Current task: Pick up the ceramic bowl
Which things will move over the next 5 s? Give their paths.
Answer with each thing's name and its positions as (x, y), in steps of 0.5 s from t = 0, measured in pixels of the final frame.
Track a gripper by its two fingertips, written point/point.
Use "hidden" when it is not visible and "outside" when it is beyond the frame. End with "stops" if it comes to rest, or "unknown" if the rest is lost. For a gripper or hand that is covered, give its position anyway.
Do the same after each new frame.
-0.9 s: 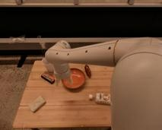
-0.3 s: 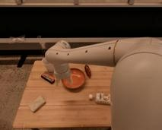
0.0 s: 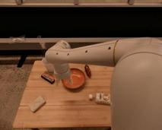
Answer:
orange ceramic bowl: (73, 79) (73, 79) (73, 79) (73, 79) (73, 79) (73, 79) (73, 79) (71, 78) (68, 79) (66, 76) (64, 72)
robot's right gripper: (57, 85)/(73, 84) (57, 86)/(73, 84) (57, 86)/(73, 84) (58, 84)/(73, 83) (65, 78)/(79, 78) (74, 79)/(87, 81) (75, 81)/(88, 84) (76, 83)/(84, 84) (79, 81)/(80, 81) (77, 76)/(78, 76) (75, 72)/(76, 72)

